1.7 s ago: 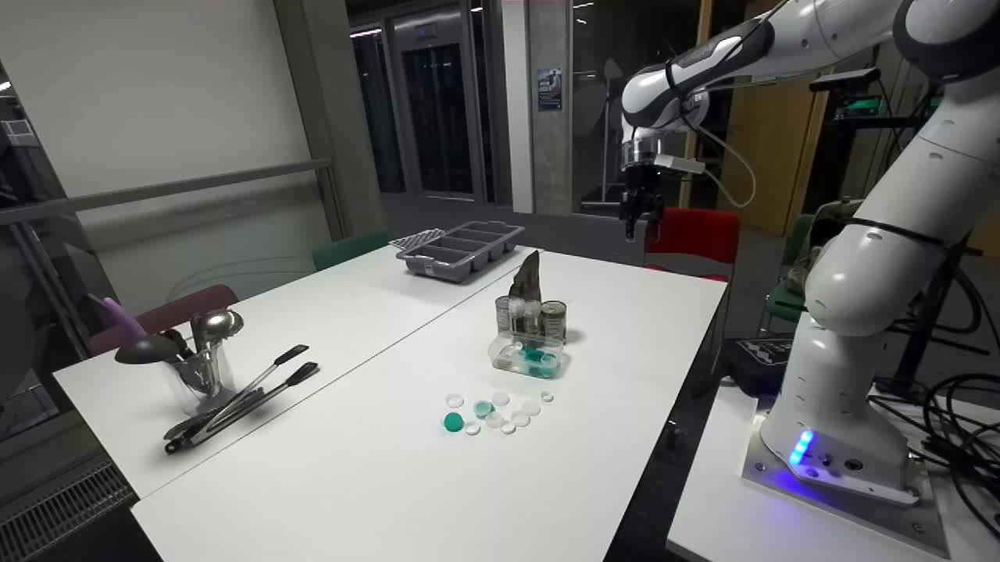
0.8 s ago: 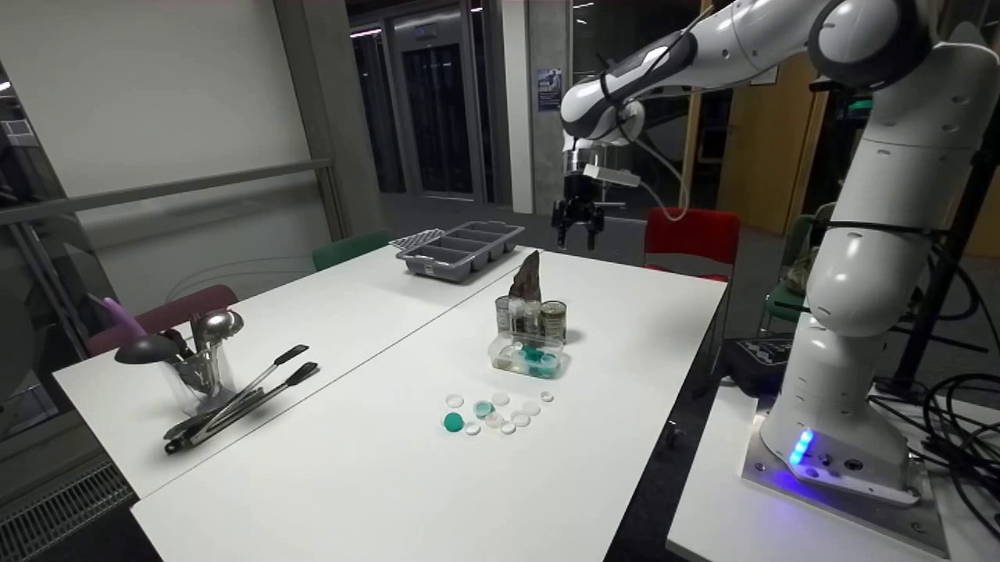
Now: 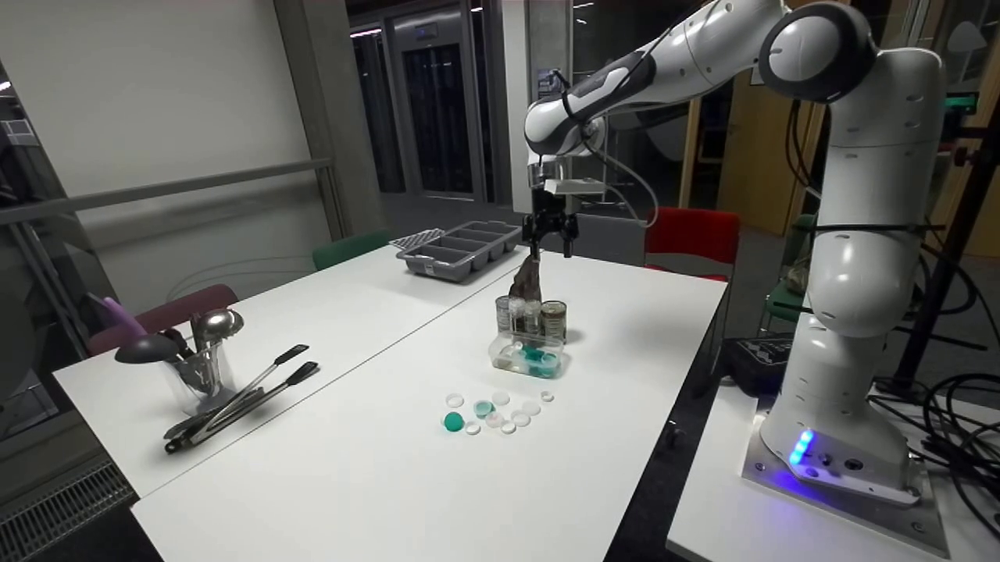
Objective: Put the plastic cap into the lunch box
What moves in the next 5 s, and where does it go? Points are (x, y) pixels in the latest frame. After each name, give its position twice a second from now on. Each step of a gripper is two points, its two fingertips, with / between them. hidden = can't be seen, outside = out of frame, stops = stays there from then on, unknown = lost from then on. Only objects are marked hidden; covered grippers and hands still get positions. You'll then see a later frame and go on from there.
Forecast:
gripper: (567, 258)/(538, 262) (558, 284)/(528, 291) (535, 317)/(506, 329) (530, 325)/(506, 344) (522, 326)/(501, 348) (523, 331)/(502, 354) (509, 352)/(492, 380) (499, 363)/(483, 392) (500, 364)/(484, 393) stops

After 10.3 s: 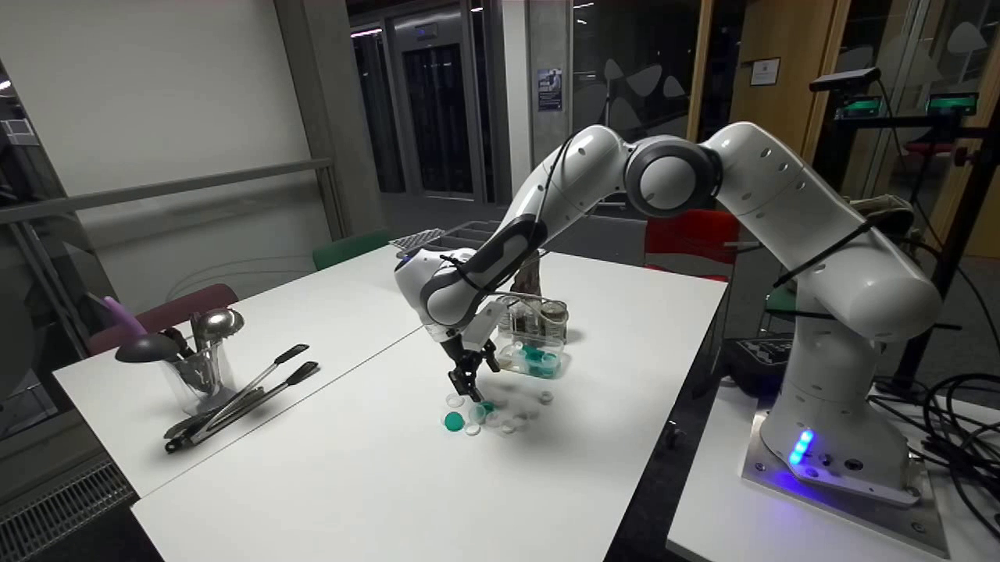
gripper: (497, 371)/(482, 400) (489, 380)/(474, 409) (489, 383)/(474, 411) (491, 389)/(478, 414) (487, 397)/(482, 407) (485, 403)/(484, 403) (484, 403)/(482, 405) (486, 395)/(476, 415) (487, 388)/(472, 417) (486, 393)/(474, 416) (483, 404)/(480, 411)

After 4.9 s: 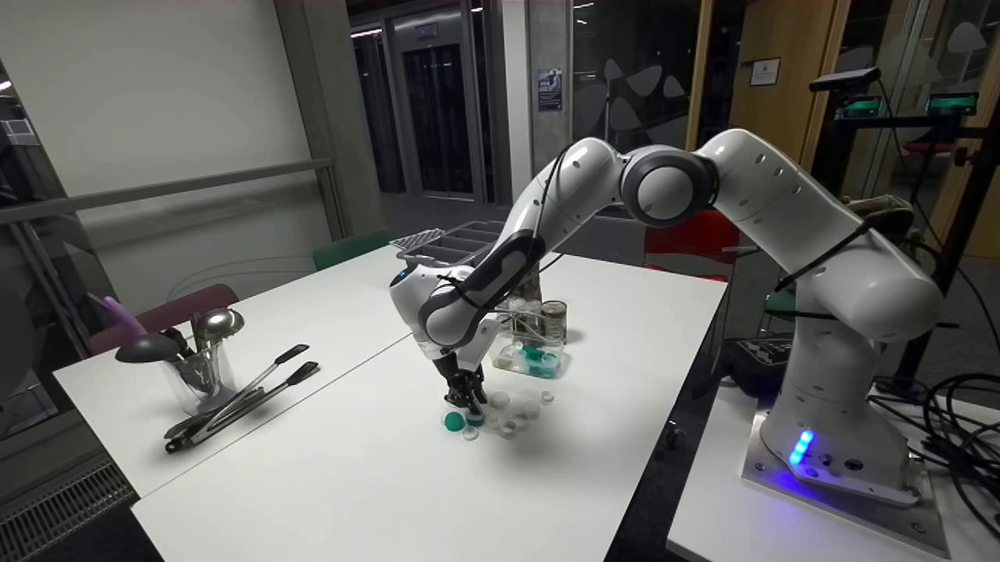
gripper: (484, 401)/(479, 413) (481, 407)/(481, 407) (482, 405)/(478, 412) (480, 397)/(470, 423) (479, 393)/(468, 425) (478, 394)/(467, 426) (472, 395)/(464, 427) (468, 401)/(461, 430) (466, 412)/(463, 423) (465, 417)/(465, 418) (467, 413)/(467, 414)

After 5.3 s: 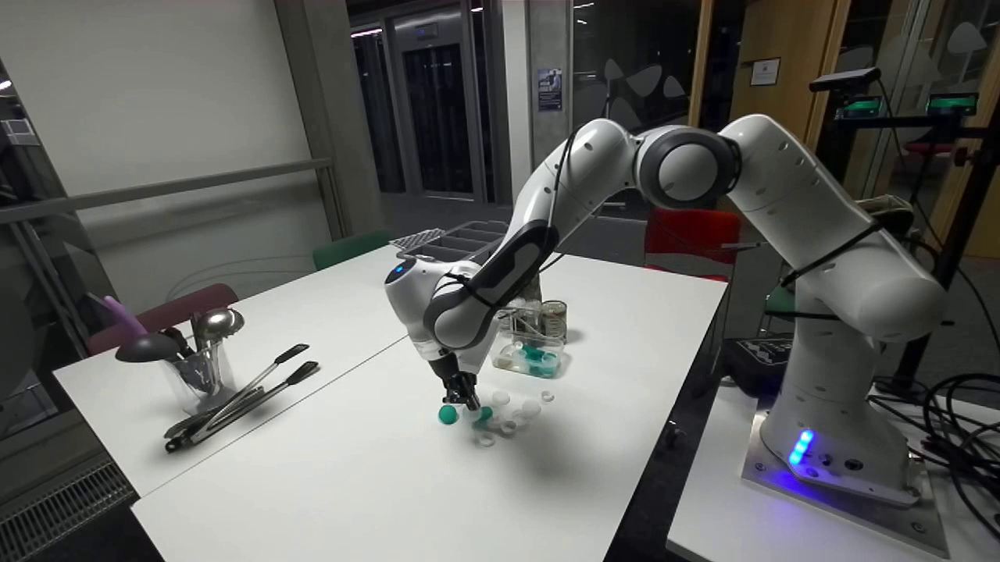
white plastic cap: (470, 414) (483, 400) (506, 389) (509, 382) (507, 369) (515, 350) (529, 337) (542, 325) hidden hidden hidden
white plastic cap: (520, 418) (528, 424) (641, 504) hidden hidden hidden hidden hidden hidden hidden hidden
gripper: (476, 407)/(475, 408) (488, 396)/(488, 397) (513, 390)/(512, 390) (515, 383)/(514, 383) (514, 373)/(513, 372) (525, 357)/(524, 356) (535, 337)/(534, 336) (550, 329)/(549, 329) (555, 322)/(547, 317) (554, 336)/(526, 324) (550, 379)/(509, 372)

